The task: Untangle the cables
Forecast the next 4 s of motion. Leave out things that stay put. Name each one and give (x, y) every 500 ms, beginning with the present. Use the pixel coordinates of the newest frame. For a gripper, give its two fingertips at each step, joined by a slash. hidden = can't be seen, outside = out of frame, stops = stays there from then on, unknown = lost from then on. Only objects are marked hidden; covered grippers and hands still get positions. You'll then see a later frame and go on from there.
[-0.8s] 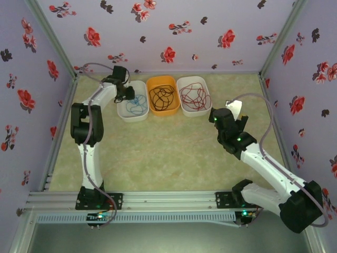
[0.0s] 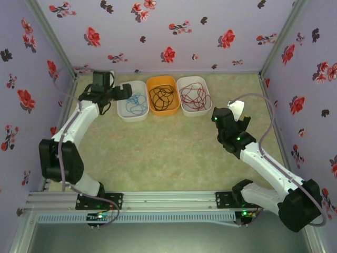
robot's left gripper: (109, 92)/(127, 89) (96, 116)/(115, 112) (90, 119)/(108, 113) (84, 114)/(103, 109) (89, 121)/(107, 118) (95, 117)/(113, 117) stops
robot's right gripper: (222, 109)/(243, 116) (231, 116)/(251, 124) (235, 116)/(253, 123) (238, 113)/(256, 121) (241, 114)/(259, 122) (238, 115)/(257, 123) (234, 116)/(253, 122) (228, 115)/(246, 119) (227, 114)/(244, 118)

